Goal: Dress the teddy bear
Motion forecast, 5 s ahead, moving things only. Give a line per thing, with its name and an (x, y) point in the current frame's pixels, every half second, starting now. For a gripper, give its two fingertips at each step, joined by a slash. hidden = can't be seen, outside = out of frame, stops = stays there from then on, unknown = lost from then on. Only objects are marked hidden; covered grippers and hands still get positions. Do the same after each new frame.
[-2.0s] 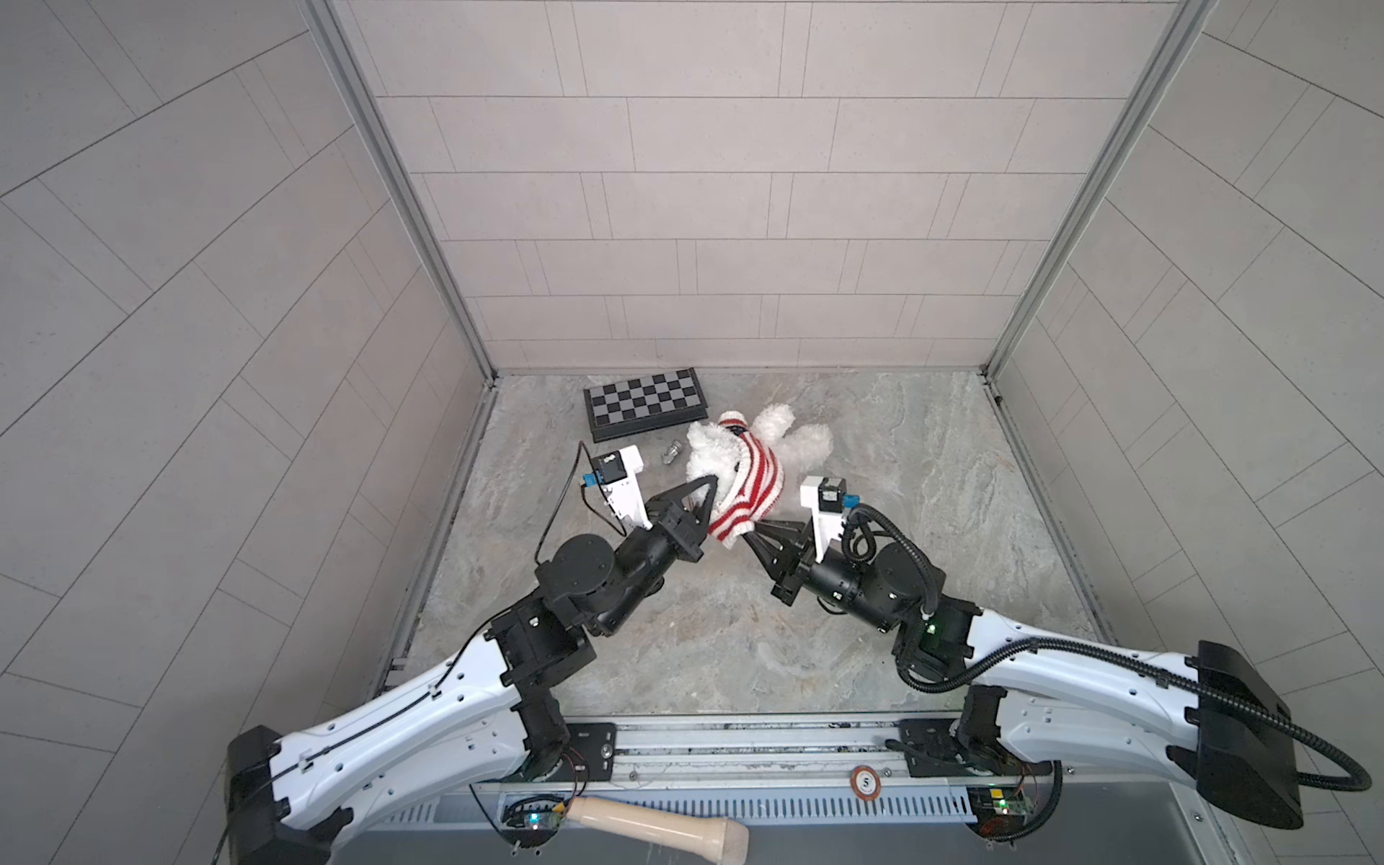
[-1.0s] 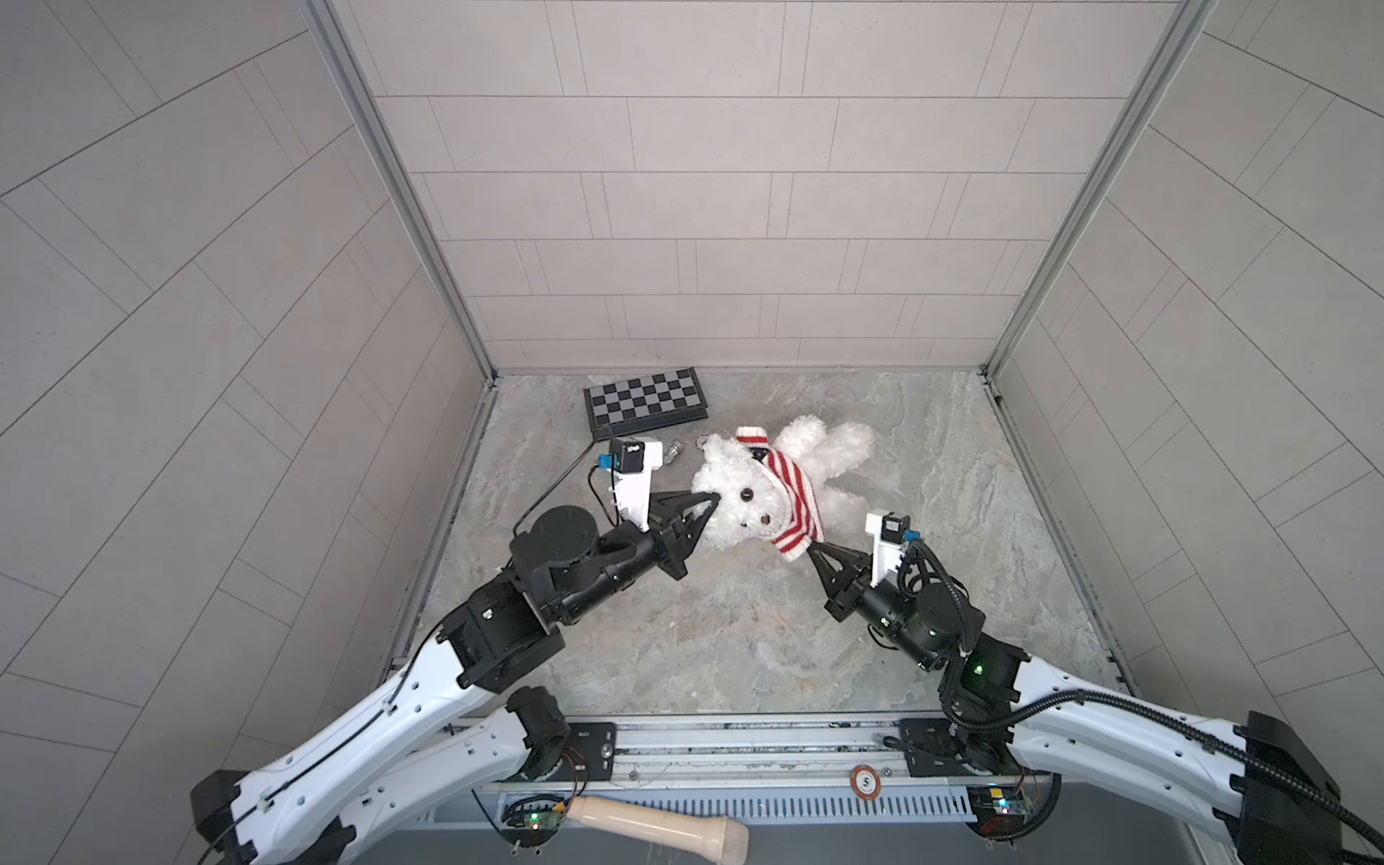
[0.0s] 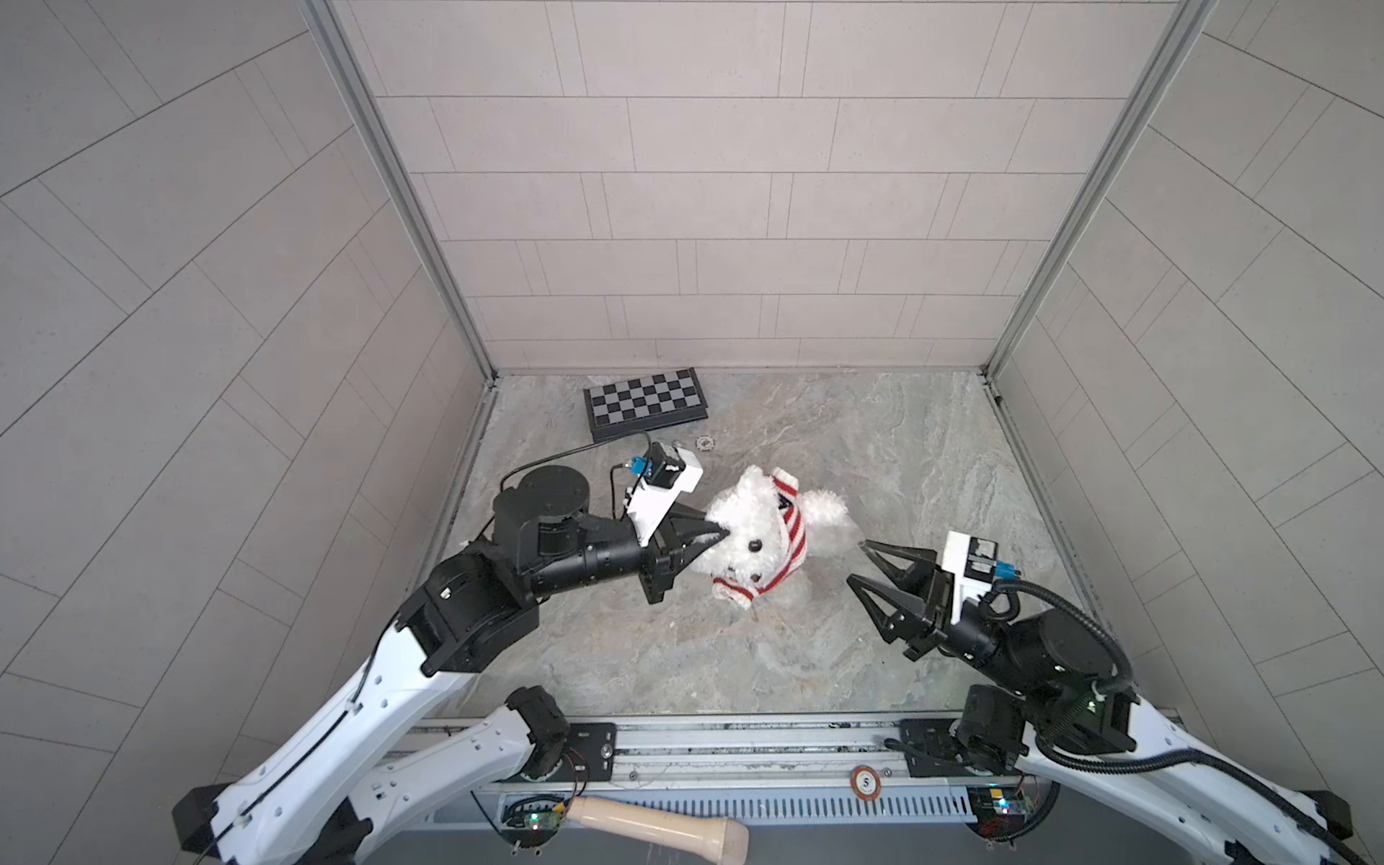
white teddy bear: (768, 532) (753, 581) (750, 586) (750, 561) (749, 535) (746, 508) (728, 477) stops
red and white striped sweater: (776, 541) (764, 593) (759, 599) (763, 579) (762, 554) (755, 521) (745, 486) (744, 475) stops
left gripper: (727, 528)/(727, 534) (719, 566)/(720, 575) (716, 571)/(718, 580) (709, 541)/(710, 550) (700, 517)/(700, 525) (690, 497)/(690, 506) (682, 470)/(685, 477) (688, 462)/(692, 469) stops
right gripper: (845, 577)/(863, 541) (803, 577)/(822, 533) (783, 571)/(796, 560) (791, 565)/(801, 557) (808, 566)/(819, 550) (833, 573)/(850, 538) (779, 555)/(794, 529) (753, 534)/(767, 516) (754, 537)/(767, 523) (744, 541)/(757, 531) (741, 538)/(752, 529)

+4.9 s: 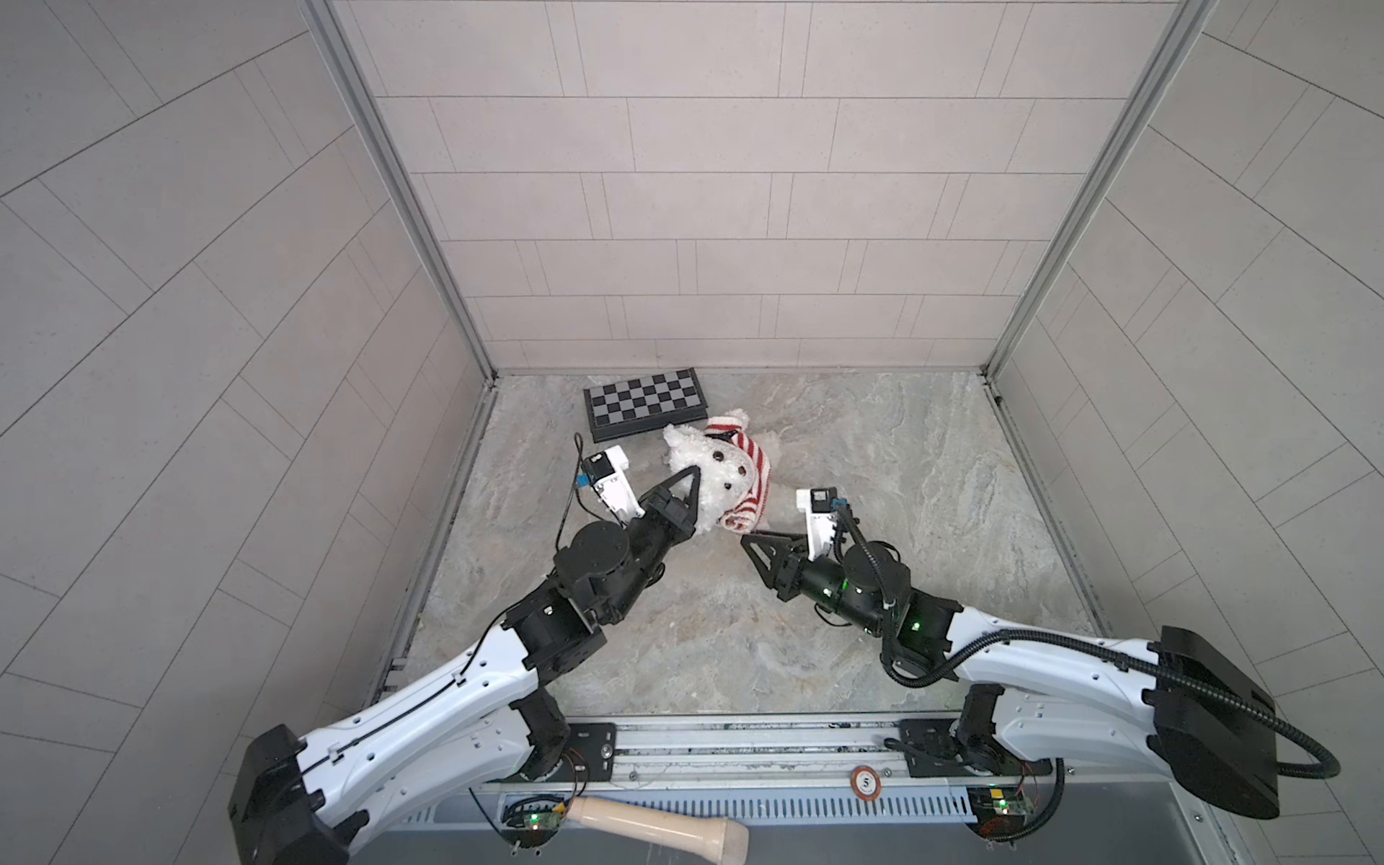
white teddy bear: (720, 469) (724, 469) (724, 465) (722, 476) (718, 495) (722, 501) (728, 509) (729, 512) (729, 514) (736, 514) (744, 513)
red and white striped sweater: (742, 471) (746, 474) (746, 469) (746, 476) (740, 504) (745, 511) (748, 516) (750, 520) (750, 523) (758, 523) (768, 523)
left gripper: (694, 465)/(701, 469) (701, 465)/(705, 471) (705, 465)/(709, 471) (703, 474)/(707, 480) (699, 478)/(705, 482) (693, 483)/(700, 489) (673, 488)/(678, 494) (663, 490)/(667, 497) (663, 491)/(666, 497) (670, 492)/(672, 498) (677, 493)/(680, 499)
right gripper: (740, 538)/(750, 530) (746, 536)/(757, 528) (744, 525)/(757, 519) (755, 532)/(763, 521) (742, 564)/(748, 560) (758, 572)/(764, 567) (770, 573)/(776, 569) (777, 577)/(784, 572) (778, 577)/(785, 573) (785, 577)/(793, 571) (794, 575)/(803, 569)

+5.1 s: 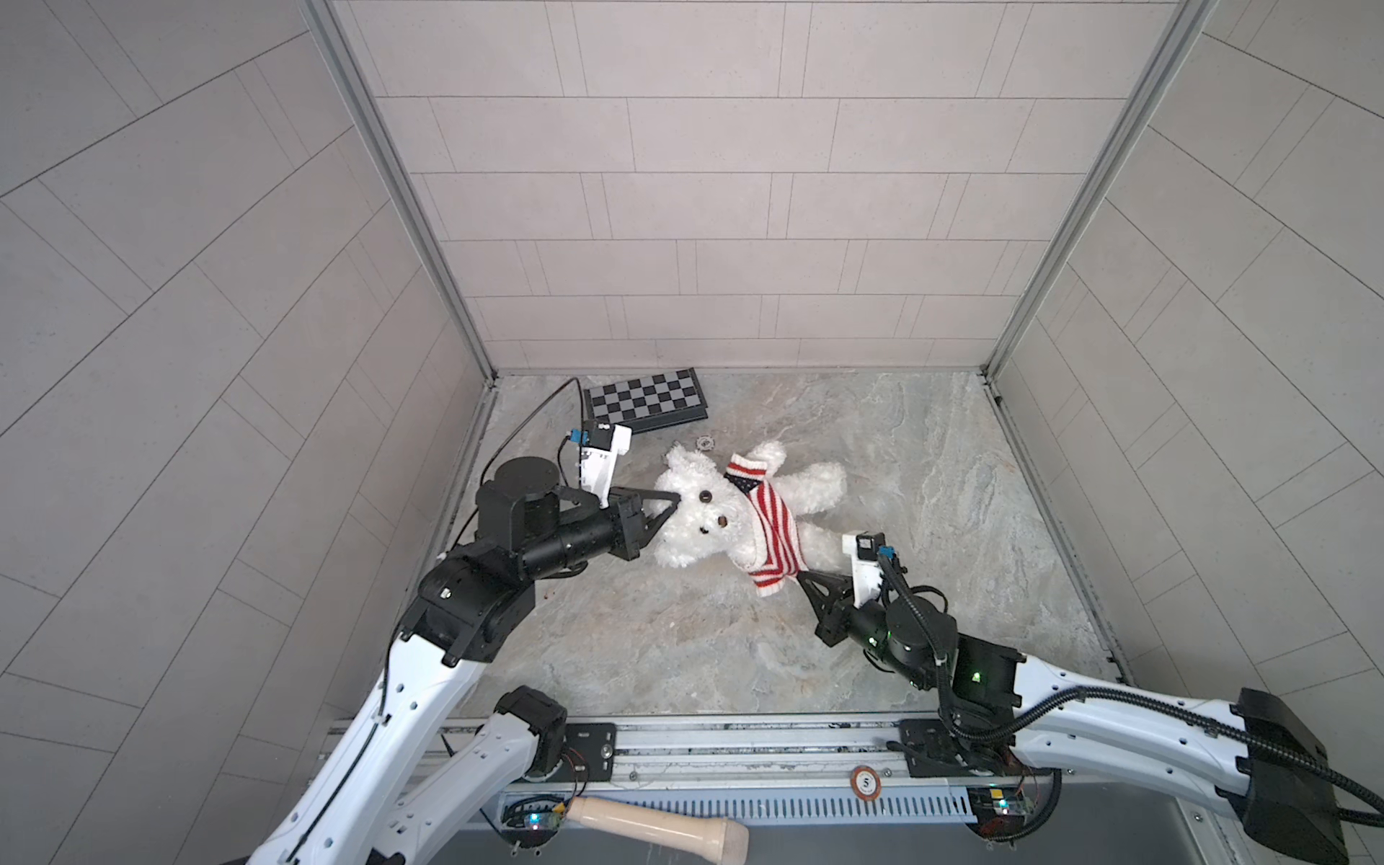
white teddy bear: (746, 513) (718, 495) (763, 569) (749, 587) (754, 569) (774, 504) (768, 521) (763, 525) (765, 524) (764, 522) (748, 488)
red and white striped sweater: (770, 523) (729, 510) (781, 590) (765, 602) (776, 577) (796, 506) (772, 517) (759, 523) (759, 522) (759, 518) (747, 486)
left gripper: (679, 493)/(681, 500) (685, 493)/(685, 500) (714, 551)/(714, 558) (706, 579)/(707, 586) (685, 558)/(702, 566) (647, 482)/(699, 495) (647, 478)/(699, 482) (651, 484)/(703, 491) (647, 499)/(699, 505) (676, 505)/(699, 510) (678, 475)/(686, 481)
right gripper: (796, 575)/(805, 569) (778, 595)/(792, 573) (815, 601)/(856, 543) (794, 621)/(815, 554) (800, 604)/(829, 558) (815, 547)/(856, 530) (785, 558)/(822, 515) (772, 564)/(811, 515) (772, 563)/(811, 511) (774, 561)/(813, 509) (788, 558)/(837, 506)

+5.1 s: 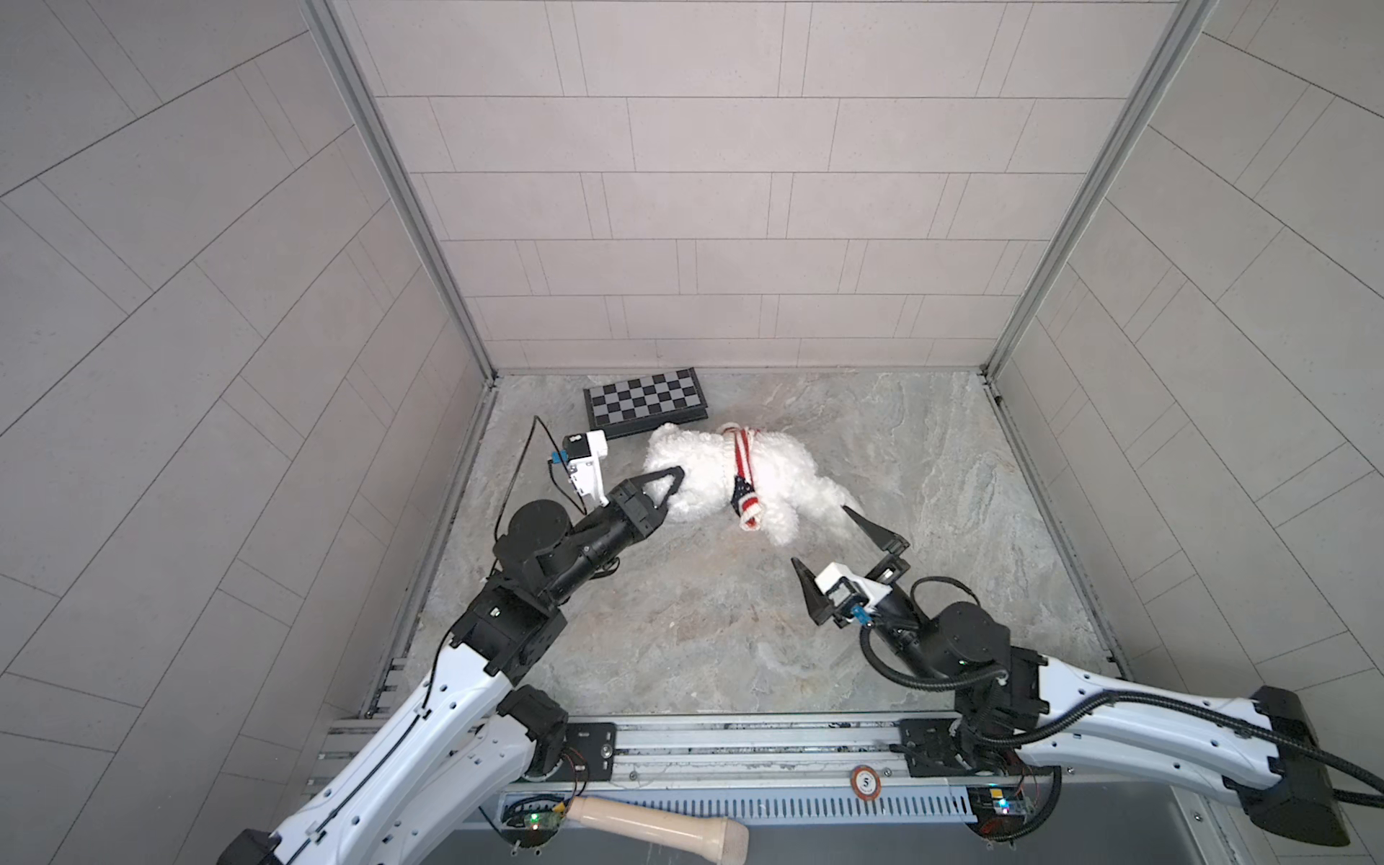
white teddy bear: (744, 480) (758, 509) (758, 516) (750, 523) (752, 526) (753, 529) (755, 532) (731, 526) (716, 522) stops
red and white striped sweater: (744, 478) (769, 503) (771, 512) (765, 521) (765, 524) (765, 527) (765, 530) (747, 526) (734, 529) (730, 536) (739, 526)
left gripper: (677, 467)/(683, 474) (706, 503)/(709, 510) (712, 517)/(712, 524) (714, 523)/(714, 530) (712, 523)/(712, 530) (709, 523)/(709, 530) (707, 523)/(707, 530) (681, 515)/(684, 521) (668, 511)/(671, 517) (657, 508)/(661, 515) (653, 507)/(659, 513)
right gripper: (792, 558)/(843, 506) (818, 511)/(838, 492) (791, 512)/(802, 501) (782, 520)/(790, 509) (784, 518)/(793, 509) (784, 518)/(792, 510) (783, 517)/(792, 510) (765, 546)/(772, 540) (750, 567)/(757, 561) (758, 581)/(765, 577) (776, 574)/(782, 569)

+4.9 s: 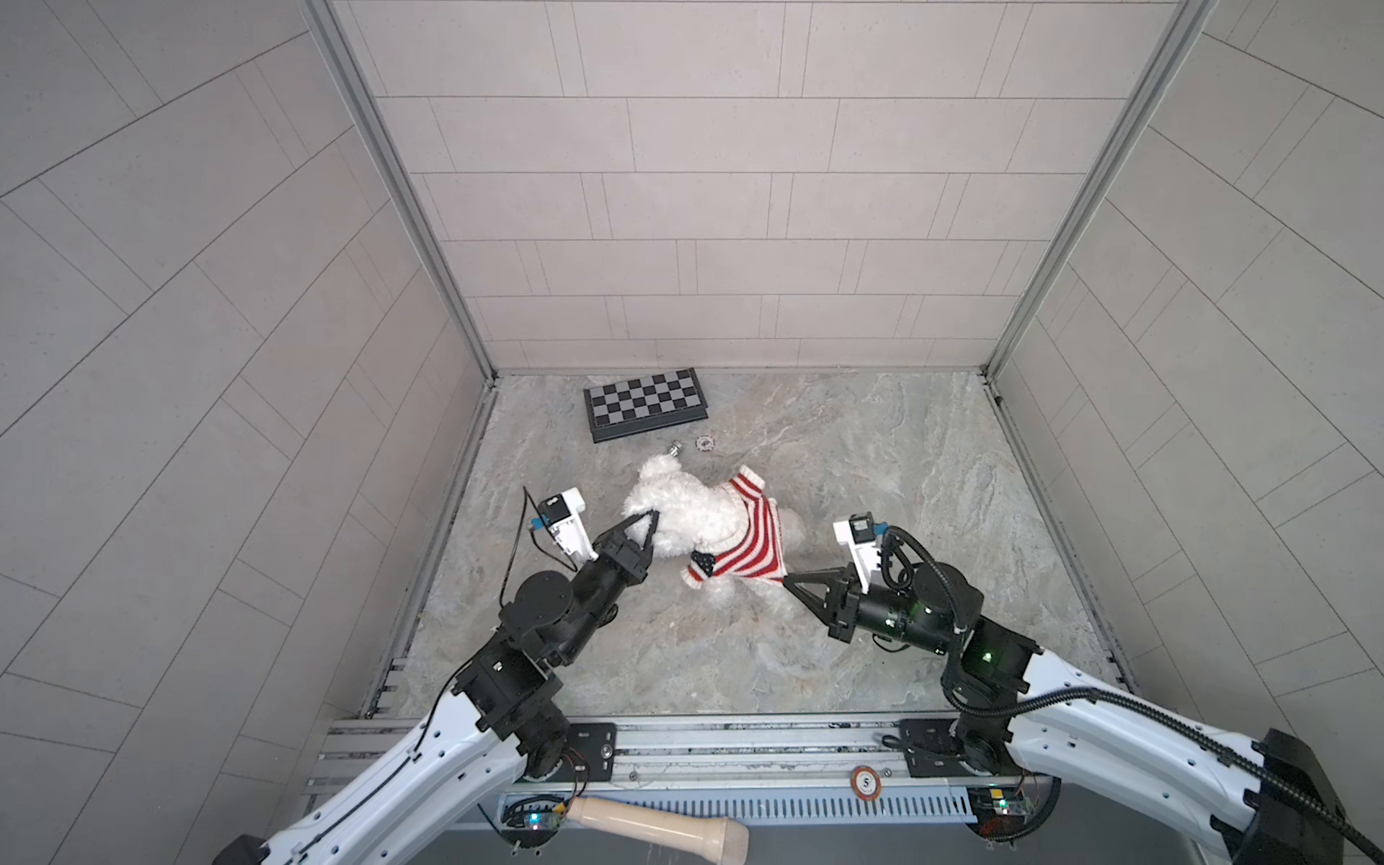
white teddy bear: (709, 523) (705, 500) (693, 497) (697, 500) stops
red and white striped sweater: (742, 534) (729, 495) (717, 491) (723, 494) stops
right gripper: (781, 580)/(787, 575) (755, 554)/(763, 543) (750, 562)/(767, 544) (726, 549)/(743, 531) (719, 549)/(736, 530) (721, 543)/(735, 526) (728, 530)/(738, 517) (748, 530)/(758, 519) (772, 530)/(781, 521) (750, 512)/(763, 501) (736, 501)/(747, 492)

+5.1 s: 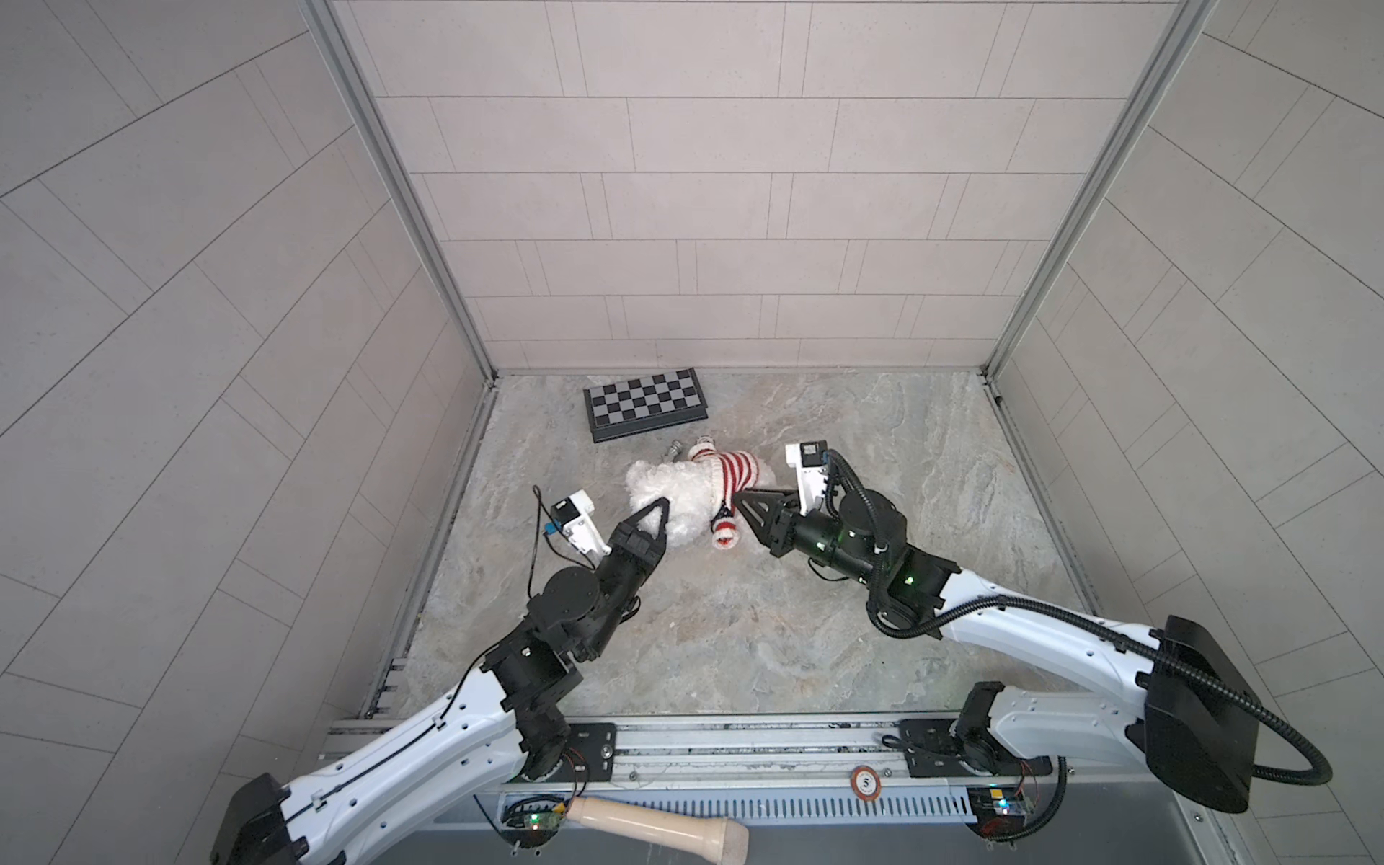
white teddy bear: (705, 495) (703, 496) (705, 504) (710, 519) (709, 532) (705, 536) (702, 531) (705, 518) (707, 506) (704, 518) (702, 529)
red and white striped sweater: (731, 491) (729, 493) (729, 503) (731, 522) (730, 538) (724, 545) (724, 539) (731, 523) (737, 506) (735, 520) (732, 533)
right gripper: (733, 500)/(744, 491) (733, 500)/(742, 493) (742, 516)/(749, 510) (747, 557)/(754, 551) (730, 587)/(736, 581) (727, 597)/(733, 591) (737, 602)/(747, 592) (748, 599)/(763, 584) (759, 597)/(778, 575) (736, 593)/(755, 567) (714, 590)/(732, 559)

